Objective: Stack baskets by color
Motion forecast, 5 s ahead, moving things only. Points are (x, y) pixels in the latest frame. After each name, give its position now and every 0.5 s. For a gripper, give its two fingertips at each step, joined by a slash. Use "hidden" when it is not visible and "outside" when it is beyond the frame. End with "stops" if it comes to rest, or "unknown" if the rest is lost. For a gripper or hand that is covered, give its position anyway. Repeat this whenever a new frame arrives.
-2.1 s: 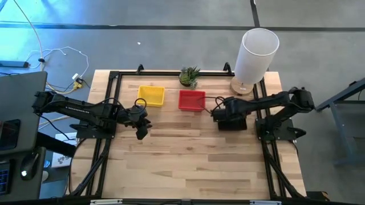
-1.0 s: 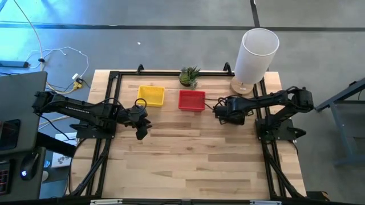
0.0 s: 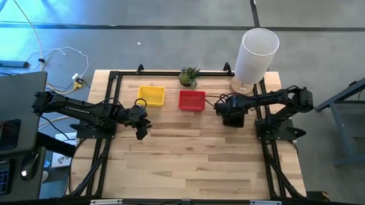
robot's left gripper: (151, 123)/(152, 126) (151, 123)/(152, 126) (151, 123)/(152, 126) (151, 122)/(151, 125) (147, 116)/(148, 120) (144, 116)/(143, 120) (142, 118)/(141, 122) (142, 118)/(141, 122) (145, 118)/(144, 122) stops
robot's right gripper: (236, 112)/(240, 111) (233, 104)/(237, 103) (233, 102)/(237, 101) (220, 102)/(223, 100) (214, 112)/(216, 109) (224, 121)/(224, 117) (234, 120)/(233, 116) (231, 125)/(230, 121) stops

